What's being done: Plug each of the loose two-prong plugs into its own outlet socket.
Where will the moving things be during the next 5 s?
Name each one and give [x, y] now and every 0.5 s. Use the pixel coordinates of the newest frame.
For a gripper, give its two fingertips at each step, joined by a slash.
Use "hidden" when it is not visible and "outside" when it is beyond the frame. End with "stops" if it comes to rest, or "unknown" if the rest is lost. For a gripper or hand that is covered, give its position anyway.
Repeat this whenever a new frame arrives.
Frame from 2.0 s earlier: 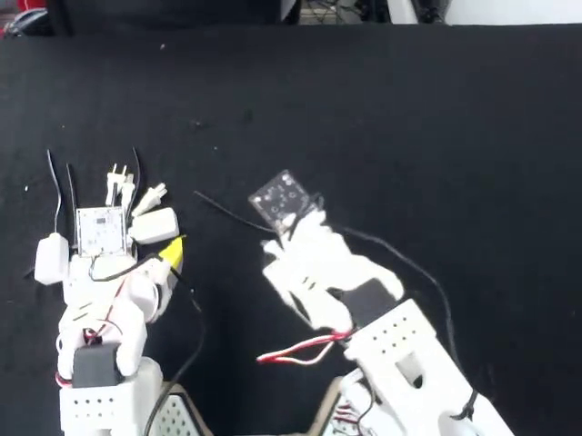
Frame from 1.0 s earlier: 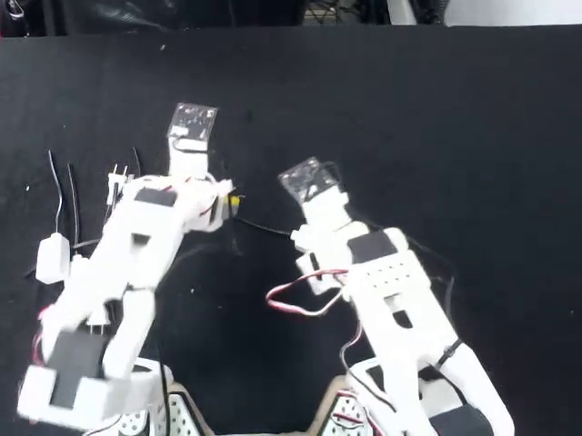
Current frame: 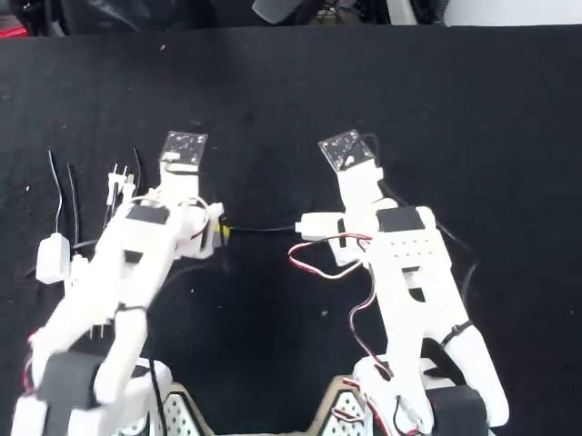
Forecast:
left gripper: [228, 232]/[213, 229] [221, 242]/[207, 240] [221, 243]/[207, 241] [221, 244]/[207, 243] [221, 244]/[207, 243] [221, 244]/[207, 243] [221, 244]/[207, 243] [218, 237]/[192, 239] [214, 234]/[172, 237] [216, 245]/[173, 239] [224, 226]/[172, 233]
right gripper: [349, 239]/[364, 234] [298, 264]/[312, 256] [300, 282]/[313, 273] [301, 291]/[314, 282] [297, 269]/[310, 260] [294, 268]/[307, 259] [293, 270]/[306, 261] [271, 263]/[283, 254] [230, 264]/[241, 253] [219, 264]/[230, 253] [226, 264]/[237, 253]

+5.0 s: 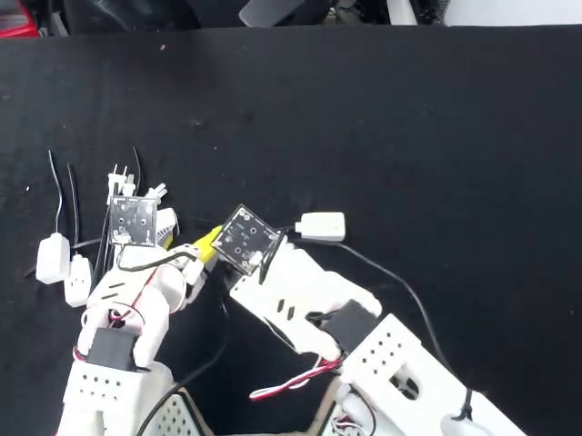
left gripper: [224, 226]/[172, 233] [214, 226]/[160, 236] [211, 228]/[158, 237] [209, 229]/[155, 238] stops
right gripper: [226, 264]/[237, 253] [253, 258]/[265, 247] [282, 246]/[295, 237] [312, 233]/[326, 228] [341, 221]/[356, 218] [341, 222]/[357, 220] [342, 224]/[357, 221] [344, 226]/[359, 223] [343, 226]/[358, 223] stops

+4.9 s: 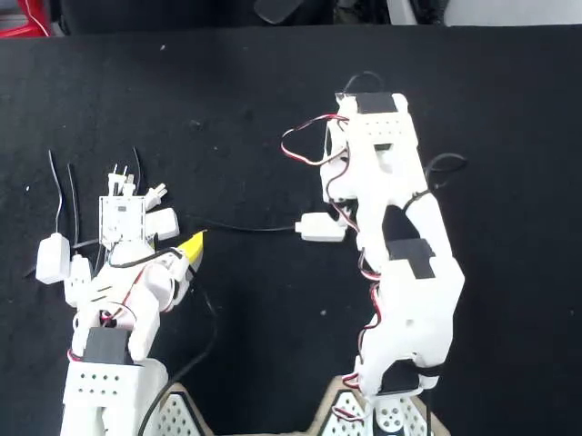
white outlet socket with black cord: [318, 227] [318, 226] [315, 225] [315, 224] [315, 224] [322, 217] [421, 181] [481, 182] [510, 184] [519, 173] [524, 188]
white two-prong plug with black cord: [344, 222] [342, 220] [338, 218] [337, 218] [337, 217] [342, 211] [440, 179] [499, 181] [528, 184] [534, 175] [537, 187]
right gripper: [339, 224]/[355, 222] [338, 223]/[353, 220] [333, 220]/[351, 217] [312, 202]/[343, 192] [313, 229]/[324, 204] [320, 231]/[330, 202] [413, 185]/[438, 181] [470, 183]/[498, 183] [497, 185]/[526, 184] [503, 177]/[539, 177] [487, 118]/[527, 124]

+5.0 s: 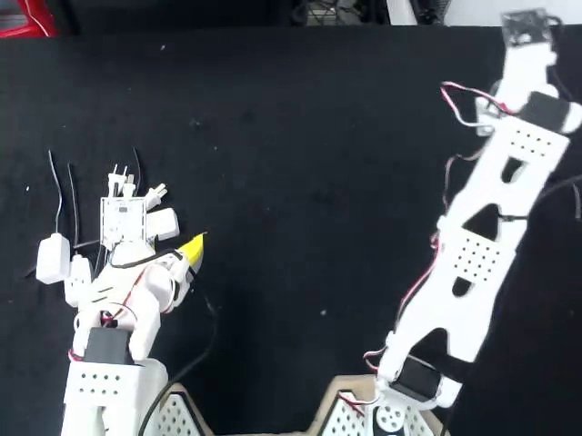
white outlet socket with black cord: [53, 255] [53, 255] [53, 255] [53, 255] [53, 255] [53, 255] [50, 255] [45, 255] [16, 227] [206, 243] [226, 257]
left gripper: [206, 233]/[153, 240] [206, 233]/[153, 240] [181, 224]/[127, 237] [155, 216]/[102, 233] [125, 221]/[75, 238] [88, 247]/[47, 255] [69, 260]/[34, 260] [60, 263]/[31, 258] [44, 228]/[9, 227] [227, 245]/[197, 233] [240, 255]/[214, 245]
right gripper: [487, 118]/[527, 124] [442, 77]/[482, 84] [386, 146]/[418, 147] [330, 215]/[353, 211] [296, 257]/[314, 249] [294, 258]/[312, 250] [294, 258]/[312, 251] [294, 258]/[312, 251] [294, 258]/[312, 251] [350, 243]/[367, 243] [350, 243]/[367, 243]

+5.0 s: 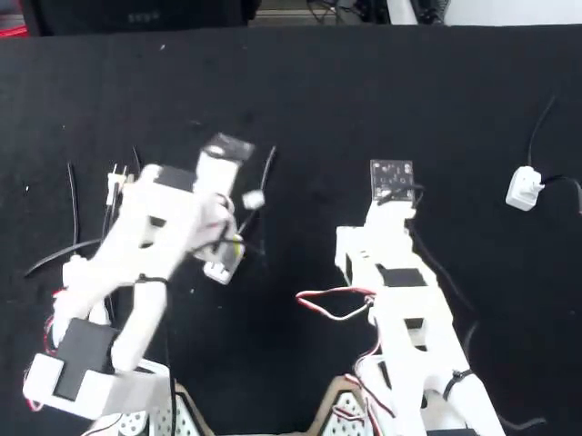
white outlet socket with black cord: [226, 257] [247, 262] [268, 266] [280, 265] [298, 271] [301, 275] [297, 280] [301, 277] [311, 263] [316, 251] [312, 260]
left gripper: [240, 255]/[214, 245] [248, 268]/[229, 259] [256, 280]/[244, 272] [271, 255]/[258, 252] [276, 224]/[264, 224] [285, 218]/[273, 219] [258, 220]/[244, 222] [274, 256]/[261, 253] [297, 269]/[284, 264] [294, 237]/[280, 235] [265, 220]/[250, 220]
right gripper: [350, 243]/[367, 243] [350, 243]/[367, 243] [350, 243]/[367, 243] [359, 243]/[376, 243] [362, 242]/[380, 243] stops

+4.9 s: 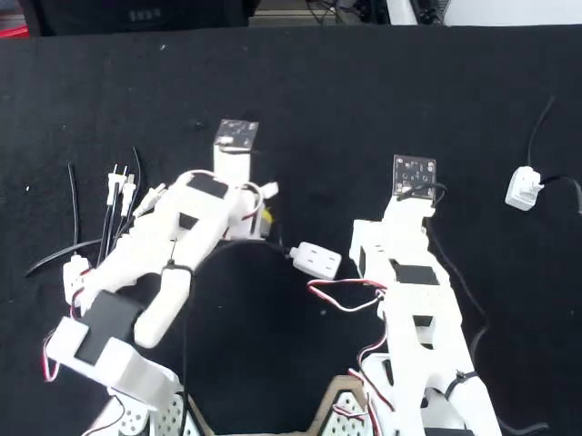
white outlet socket with black cord: [78, 278] [78, 278] [78, 278] [76, 278] [74, 278] [67, 276] [63, 272] [65, 268] [67, 268] [67, 263] [62, 257]
white two-prong plug with black cord: [98, 309] [98, 309] [98, 309] [98, 309] [95, 308] [89, 304] [77, 297] [83, 292] [87, 298] [87, 296] [76, 295]
white outlet socket with black cord: [153, 226] [144, 226] stops
left gripper: [273, 223]/[259, 223] [231, 207]/[215, 209] [181, 211]/[161, 216] [110, 288]/[84, 292] [112, 325]/[85, 320] [105, 324]/[80, 314] [94, 307]/[73, 302] [106, 294]/[83, 292] [115, 287]/[88, 288] [110, 287]/[89, 287] [95, 289]/[79, 289]

